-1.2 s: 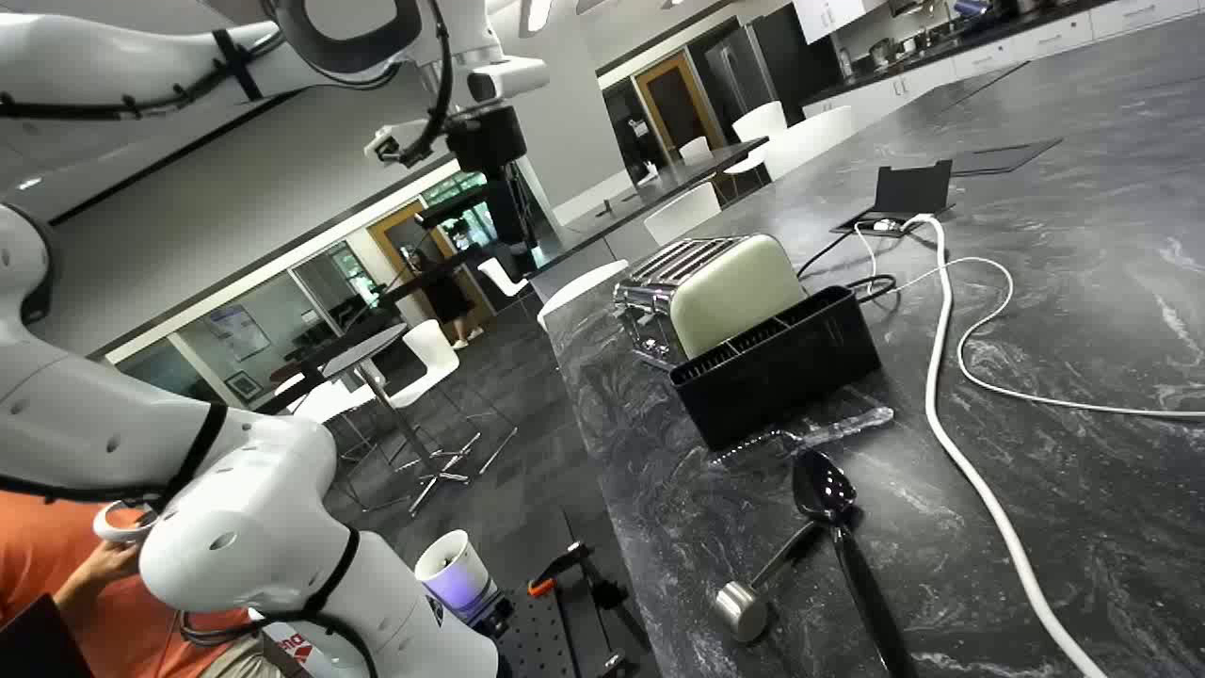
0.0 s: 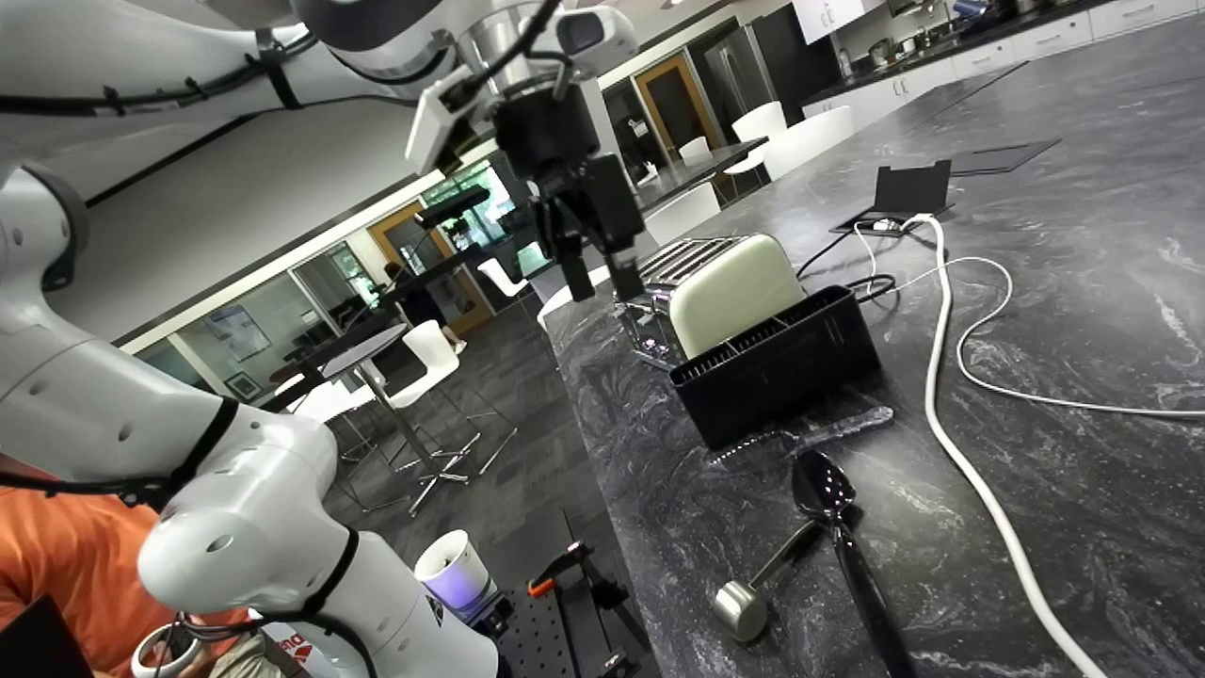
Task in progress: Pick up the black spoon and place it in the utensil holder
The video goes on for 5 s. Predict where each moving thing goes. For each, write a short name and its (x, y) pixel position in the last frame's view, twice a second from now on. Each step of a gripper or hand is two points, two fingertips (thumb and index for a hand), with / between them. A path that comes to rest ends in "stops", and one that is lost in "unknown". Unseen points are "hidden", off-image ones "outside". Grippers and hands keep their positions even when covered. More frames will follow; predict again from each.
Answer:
black spoon: (849, 552) (849, 552) (849, 552) (849, 552) (849, 552) (849, 552) (849, 552) (847, 553) (814, 511) (740, 397) (689, 296)
white mug: (169, 655) (88, 596) (44, 599) (57, 628) (53, 629) (49, 626) (53, 624) (37, 600) (17, 559) (30, 526) (77, 524)
human hand: (166, 672)/(207, 659) (72, 596)/(117, 597) outside (79, 638)/(115, 648) (69, 633)/(103, 642) (64, 630)/(97, 639) (67, 632)/(99, 640) (38, 611)/(73, 605) (10, 575)/(48, 551) (36, 541)/(68, 513) (94, 531)/(118, 513)
gripper: (638, 296)/(591, 299) (758, 362)/(672, 356) (771, 373)/(675, 375) (872, 459)/(756, 479) (925, 514)/(812, 533) (916, 544)/(807, 557) (896, 561)/(811, 569) (862, 562)/(837, 564) (845, 529)/(820, 533) (745, 394)/(723, 401) (700, 292)/(683, 301)

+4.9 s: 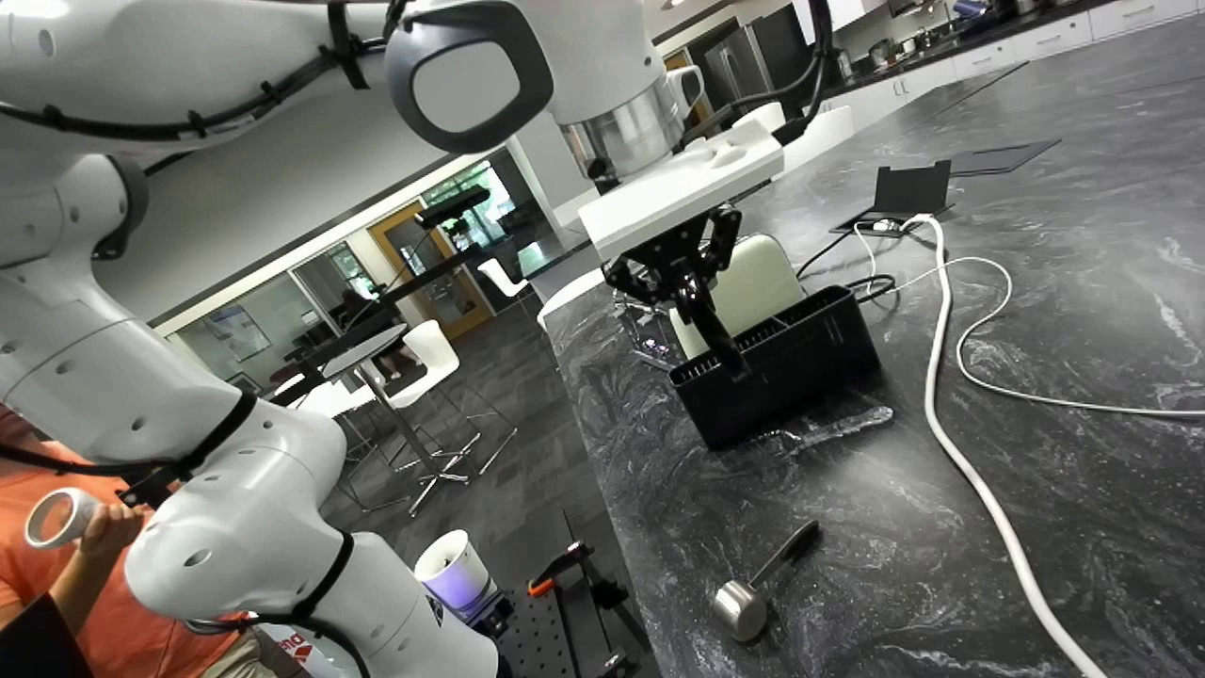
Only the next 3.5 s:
black spoon: (695, 305) (673, 272) (671, 257) (674, 250) (679, 242) (696, 265) (725, 304) (744, 345)
white mug: (66, 518) (108, 541) (117, 568) (108, 594) (123, 612) (149, 616) (152, 619) (122, 599)
human hand: (87, 522)/(109, 503) (113, 556)/(141, 541) (111, 583)/(143, 570) (90, 607)/(128, 597) (101, 624)/(142, 615) (126, 626)/(164, 619) (127, 627)/(161, 621) (94, 605)/(130, 595)
gripper: (709, 308)/(691, 318) (683, 271)/(669, 280) (671, 258)/(659, 268) (682, 263)/(669, 271) (685, 246)/(674, 256) (698, 267)/(687, 278) (734, 296)/(724, 306) (759, 299)/(735, 323)

